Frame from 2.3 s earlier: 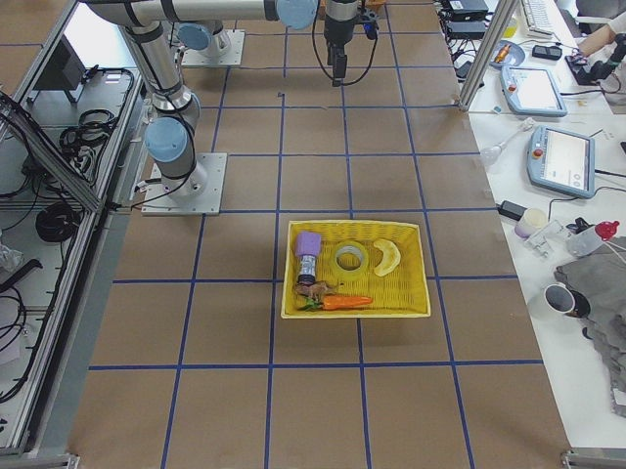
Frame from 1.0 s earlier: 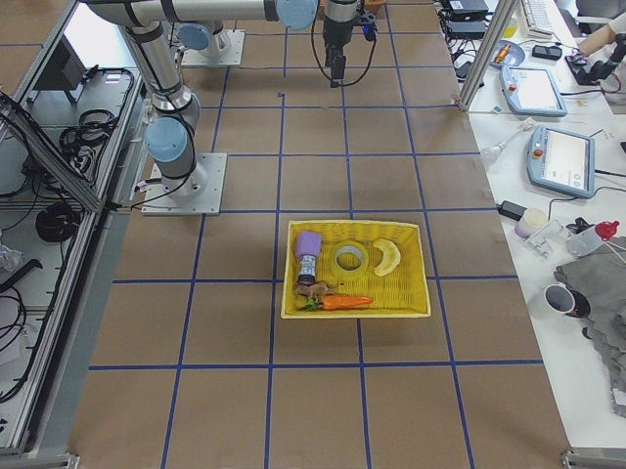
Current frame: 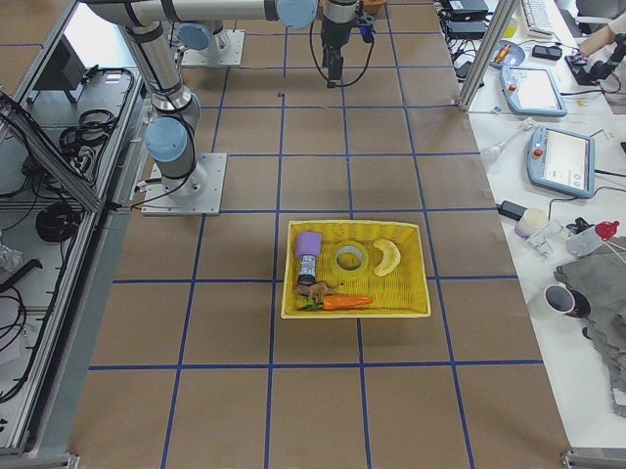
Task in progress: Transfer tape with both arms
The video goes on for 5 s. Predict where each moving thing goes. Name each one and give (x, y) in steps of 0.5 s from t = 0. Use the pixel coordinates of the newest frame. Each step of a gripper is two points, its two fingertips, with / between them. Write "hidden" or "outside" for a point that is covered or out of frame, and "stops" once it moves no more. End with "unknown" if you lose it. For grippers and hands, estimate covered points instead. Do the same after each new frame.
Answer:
yellow tape roll: (349, 260) (349, 260) (349, 260) (349, 260) (349, 260) (349, 260) (349, 260) (350, 260) (351, 261) (357, 243) (356, 192)
right gripper: (332, 88)/(333, 83) (339, 98)/(340, 93) (346, 109)/(347, 103) (354, 123)/(354, 117) (364, 178)/(366, 171) (362, 222)/(364, 214) (353, 260)/(356, 251) (353, 262)/(355, 254) (354, 258)/(355, 253) (360, 234)/(361, 230) (358, 181)/(359, 178)

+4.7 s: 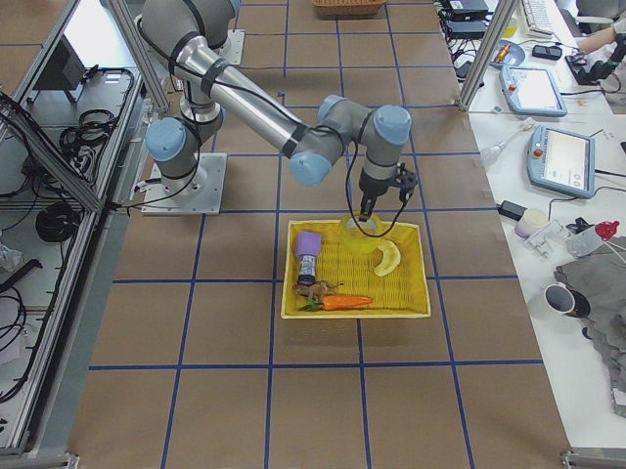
yellow tape roll: (361, 233) (354, 173) (347, 113) (343, 107) (340, 103) (338, 102) (339, 102) (339, 104) (341, 101) (353, 67) (360, 46)
right gripper: (363, 221)/(364, 217) (356, 162)/(357, 159) (349, 104)/(349, 101) (346, 98)/(347, 95) (344, 95)/(345, 91) (351, 97)/(351, 93) (354, 99)/(354, 94) (348, 97)/(348, 92) (343, 95)/(343, 91) stops
left gripper: outside outside outside outside outside outside outside outside (339, 96)/(338, 92) (351, 62)/(350, 58) (358, 41)/(357, 37)

